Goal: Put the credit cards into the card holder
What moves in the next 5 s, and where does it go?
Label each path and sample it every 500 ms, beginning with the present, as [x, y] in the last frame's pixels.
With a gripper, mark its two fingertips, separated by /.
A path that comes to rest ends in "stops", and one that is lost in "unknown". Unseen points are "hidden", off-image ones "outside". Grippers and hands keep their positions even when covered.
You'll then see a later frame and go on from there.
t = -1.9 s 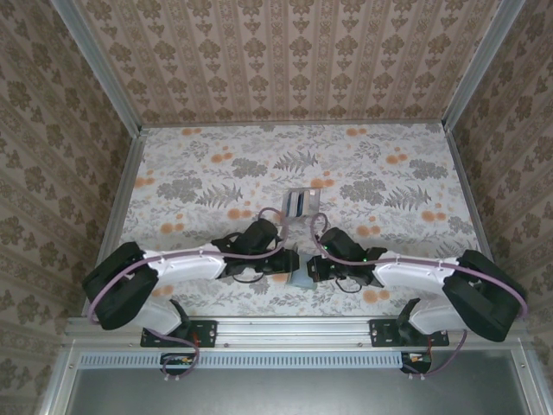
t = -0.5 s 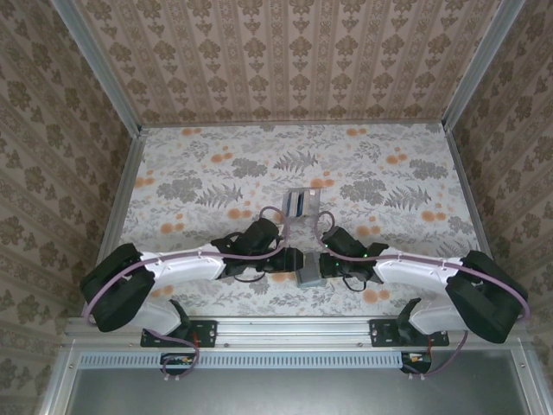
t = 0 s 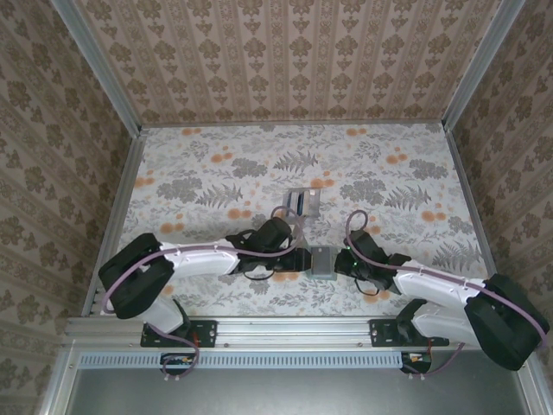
green card holder: [322, 262] [330, 260] [330, 259] [331, 257] [331, 255] [331, 255] [331, 255] [334, 254] stops
robot's left gripper: [297, 264]/[309, 263] [314, 265]/[324, 266] [315, 263]/[327, 264] [320, 257]/[333, 258] [318, 250]/[328, 250] stops
robot's right gripper: [338, 261]/[340, 262] [340, 257]/[350, 263] [342, 252]/[356, 257] [349, 245]/[360, 249] [337, 244]/[351, 246] [344, 245]/[355, 247] [344, 247]/[353, 248] [348, 241]/[352, 241] [344, 245]/[358, 248] [343, 239]/[359, 246] [343, 242]/[353, 246]

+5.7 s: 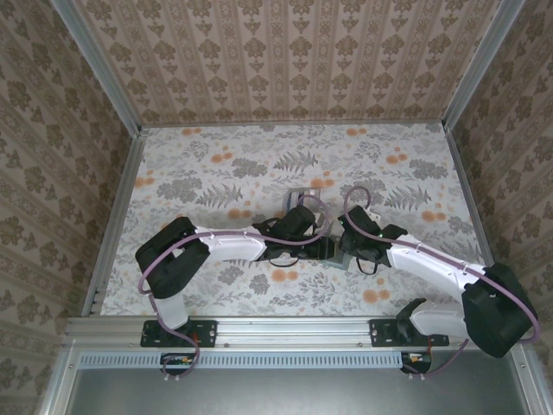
green card holder: [336, 252] [335, 252] [335, 252] [335, 254] [333, 254] [332, 253] [329, 250] [342, 264] [347, 266] stops
robot's left gripper: [323, 252]/[333, 252] [321, 254]/[331, 254] [319, 253]/[328, 252] [317, 251]/[328, 251] [321, 249]/[330, 249] [317, 244]/[330, 245] [313, 232]/[319, 233] [330, 248]/[330, 248] [330, 253]/[331, 253] stops
robot's right gripper: [346, 242]/[356, 246] [341, 244]/[355, 250] [340, 242]/[349, 245] [343, 244]/[346, 245] [345, 251]/[346, 251] [343, 252]/[343, 252] [340, 250]/[341, 250] [340, 248]/[341, 248] [354, 256]/[367, 261] [356, 260]/[372, 272] [353, 264]/[368, 277]

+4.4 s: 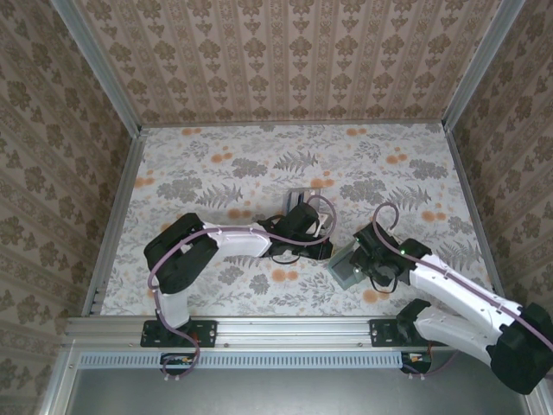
robot's left gripper: [331, 253]/[331, 253] [331, 254]/[331, 254] [332, 254]/[332, 254] [333, 255]/[333, 255] [333, 256]/[333, 256] [340, 260]/[344, 261] [343, 268]/[347, 270] stops
robot's right gripper: [358, 261]/[373, 272] [353, 263]/[369, 276] [354, 267]/[363, 276] [352, 270]/[362, 280] [356, 274]/[360, 278] [356, 277]/[364, 285] [362, 286]/[368, 291] [360, 283]/[368, 291] [356, 277]/[365, 287] [357, 275]/[366, 285] [360, 274]/[363, 277]

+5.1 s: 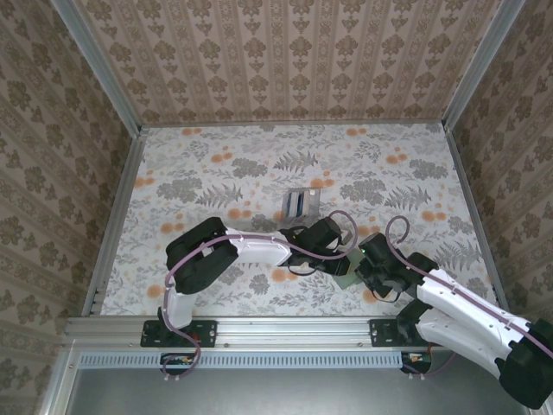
green card holder: [349, 269] [349, 269] [349, 269] [349, 269] [349, 269] [342, 267] [337, 267] [338, 267] [339, 269] stops
robot's left gripper: [344, 269]/[346, 270] [344, 269]/[346, 270] [344, 269]/[347, 270] [344, 269]/[347, 270] [344, 268]/[346, 269] [336, 265]/[341, 266] [319, 262]/[329, 263] [315, 261]/[325, 262] [318, 265]/[325, 266] [320, 268]/[326, 269] [323, 272]/[328, 273]
robot's right gripper: [360, 274]/[363, 277] [358, 271]/[363, 275] [358, 269]/[363, 274] [355, 266]/[363, 274] [355, 267]/[359, 271] [353, 265]/[361, 273] [343, 257]/[352, 267] [342, 265]/[349, 271] [339, 264]/[349, 272] [342, 268]/[348, 273] [344, 268]/[348, 270]

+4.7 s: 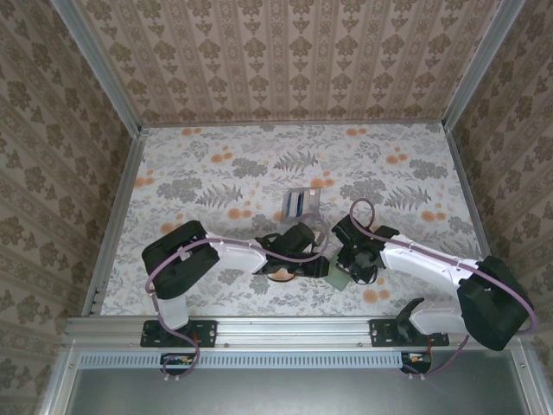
robot's right gripper: [343, 269]/[349, 272] [345, 267]/[349, 270] [344, 267]/[350, 271] [344, 265]/[352, 270] [344, 261]/[355, 265] [346, 265]/[352, 267] [347, 264]/[349, 264] [347, 266]/[349, 266] [347, 266]/[348, 266] [358, 262]/[359, 262] [350, 264]/[351, 264]

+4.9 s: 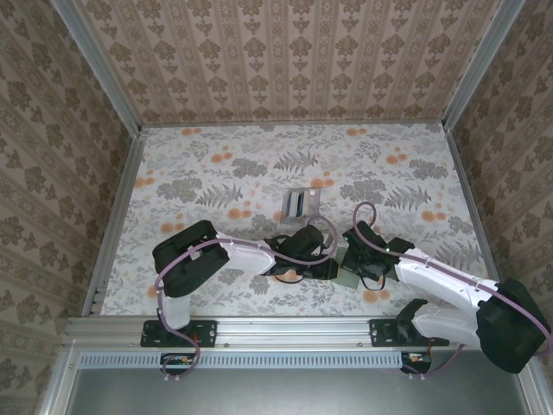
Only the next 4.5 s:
robot's left gripper: [331, 273]/[336, 274] [331, 273]/[336, 274] [331, 273]/[337, 274] [332, 273]/[337, 274] [332, 273]/[337, 273] [322, 269]/[330, 270] [282, 241]/[298, 242] [196, 211]/[232, 220] [157, 219]/[190, 219] [168, 203]/[198, 204]
robot's right gripper: [351, 264]/[352, 265] [348, 263]/[349, 263] [348, 260]/[349, 261] [347, 262]/[348, 262] [346, 263]/[346, 263] [343, 262]/[344, 262] [336, 237]/[353, 244] [368, 215]/[398, 218] [374, 218]/[407, 217] [372, 200]/[401, 200]

